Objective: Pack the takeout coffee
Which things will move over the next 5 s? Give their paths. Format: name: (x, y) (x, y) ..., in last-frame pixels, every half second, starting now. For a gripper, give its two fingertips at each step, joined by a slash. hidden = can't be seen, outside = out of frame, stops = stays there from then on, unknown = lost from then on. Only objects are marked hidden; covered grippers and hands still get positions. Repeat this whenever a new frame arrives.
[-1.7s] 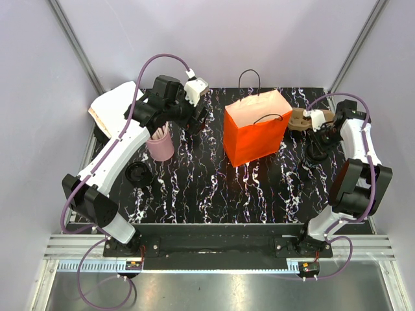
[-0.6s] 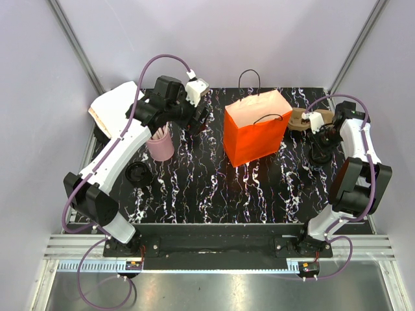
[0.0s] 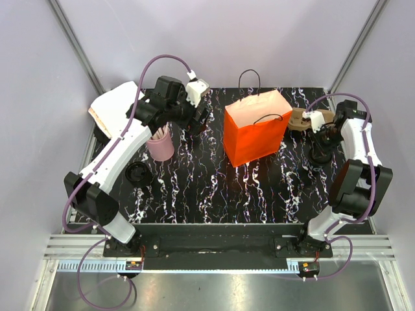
black lidded coffee cup: (316, 160) (316, 160) (316, 160) (316, 159) (320, 151) (318, 89) (294, 81) (271, 100) (264, 113) (265, 117) (265, 118)
robot's left gripper: (188, 114)/(205, 128) (188, 114)/(205, 128) (189, 114)/(205, 128) (189, 114)/(206, 129) (189, 114)/(206, 129) (189, 113)/(206, 128) (189, 113)/(206, 128) (189, 113)/(206, 128) (189, 113)/(206, 128) (188, 112)/(205, 127) (197, 98)/(214, 111)
robot's right gripper: (315, 157)/(315, 156) (314, 157)/(315, 156) (313, 159)/(315, 158) (314, 160)/(314, 160) (317, 152)/(317, 152) (318, 88)/(318, 88) (281, 83)/(281, 83) (267, 103)/(267, 103) (263, 113)/(263, 113) (264, 118)/(264, 118) (265, 118)/(265, 118)

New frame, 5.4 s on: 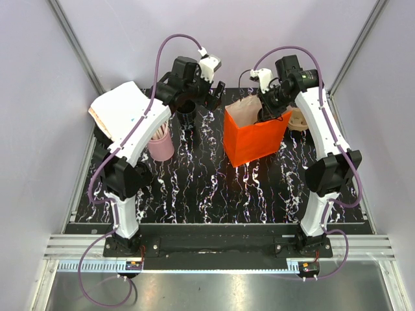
black lidded coffee cup: (265, 119) (265, 121) (265, 122) (264, 123) (264, 125) (264, 127) (264, 128) stops
robot's left gripper: (202, 91)/(220, 102) (207, 94)/(224, 105) (211, 92)/(229, 103) (213, 91)/(231, 100) (218, 94)/(235, 102) (221, 95)/(237, 104) (222, 97)/(238, 106) stops
robot's right gripper: (264, 119)/(264, 119) (265, 121)/(265, 121) (265, 121)/(265, 121) (264, 124)/(264, 124) (264, 125)/(264, 125) stops

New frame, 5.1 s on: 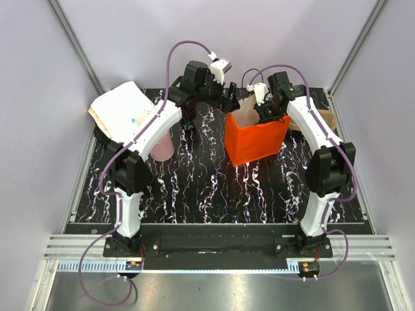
robot's left gripper: (223, 98)/(239, 106) (223, 98)/(239, 106) (223, 98)/(239, 106) (223, 98)/(239, 106) (223, 98)/(239, 106) (223, 97)/(240, 105) (221, 92)/(238, 101) (197, 76)/(217, 91) (143, 88)/(168, 101) (128, 103)/(155, 116) (131, 107)/(157, 121)
robot's right gripper: (264, 128)/(264, 128) (263, 128)/(264, 127) (262, 129)/(265, 127) (261, 130)/(266, 126) (260, 129)/(269, 122) (262, 124)/(274, 115) (266, 116)/(284, 101) (275, 103)/(298, 88) (284, 109)/(310, 92) (288, 137)/(314, 121) (297, 122)/(327, 110)

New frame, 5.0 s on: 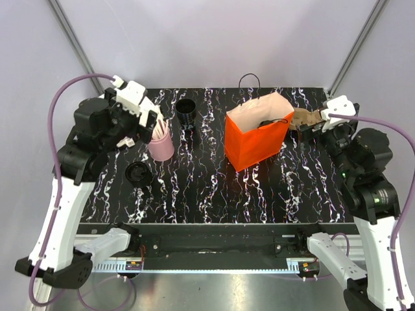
orange paper bag: (257, 132) (257, 132) (257, 132) (255, 133) (253, 134) (251, 135) (249, 137) stops
robot's left gripper: (130, 107)/(156, 121) (139, 116)/(162, 129) (138, 118)/(162, 131) (140, 118)/(163, 131) (142, 118)/(165, 132) (143, 119)/(165, 132) (143, 119)/(165, 132) (143, 119)/(165, 132) (141, 117)/(163, 131) (150, 120)/(169, 136) (159, 121)/(175, 135)
robot's right gripper: (297, 123)/(327, 110) (300, 105)/(325, 102) (288, 99)/(301, 98) (287, 102)/(292, 102) (288, 108)/(288, 108) (282, 115)/(282, 115) (280, 121)/(280, 121) (275, 128)/(278, 127) (278, 124)/(293, 122) (283, 118)/(309, 112) (286, 125)/(310, 118)

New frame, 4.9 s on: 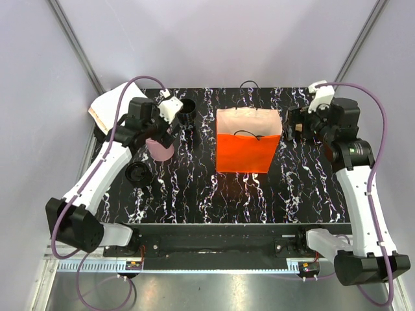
white wrapped straw: hidden hidden hidden hidden (161, 132) (160, 126) (159, 115) (178, 98) (198, 90) (214, 94) (225, 105)
robot's left gripper: (157, 120)/(174, 136) (163, 124)/(173, 132) (165, 124)/(171, 129) (168, 126)/(169, 127) (166, 121)/(167, 121) (160, 105)/(160, 105) (155, 90)/(156, 90) (169, 76)/(170, 76) (188, 67)/(188, 68) (206, 72)/(207, 72) (217, 81)/(218, 81)
robot's right gripper: (284, 124)/(309, 118) (288, 125)/(313, 118) (287, 126)/(311, 119) (287, 126)/(311, 120) (287, 126)/(311, 120) (288, 126)/(312, 119) (289, 125)/(313, 119) (303, 118)/(329, 118) (308, 118)/(334, 120) stops

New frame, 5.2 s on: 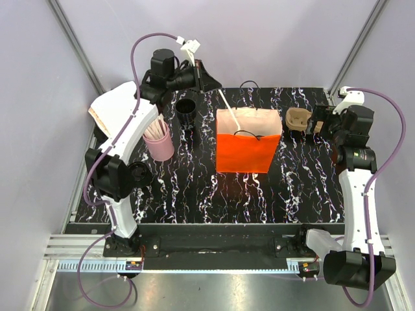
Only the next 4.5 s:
white wrapped straw: (230, 109) (235, 119) (232, 127) hidden hidden hidden hidden hidden hidden hidden
robot's left gripper: (221, 85)/(221, 85) (229, 93)/(230, 93) (227, 105)/(228, 106) (224, 101)/(229, 103) (204, 87)/(216, 90) (174, 76)/(190, 81) (143, 86)/(164, 91) (112, 89)/(140, 93) (89, 95)/(120, 94) (88, 97)/(119, 96)
robot's right gripper: (310, 120)/(335, 123) (309, 121)/(335, 124) (309, 121)/(334, 124) (310, 121)/(335, 124) (308, 121)/(333, 123) (305, 121)/(330, 122) (305, 120)/(330, 120) (315, 103)/(346, 98) (334, 95)/(369, 95) (335, 95)/(370, 96)

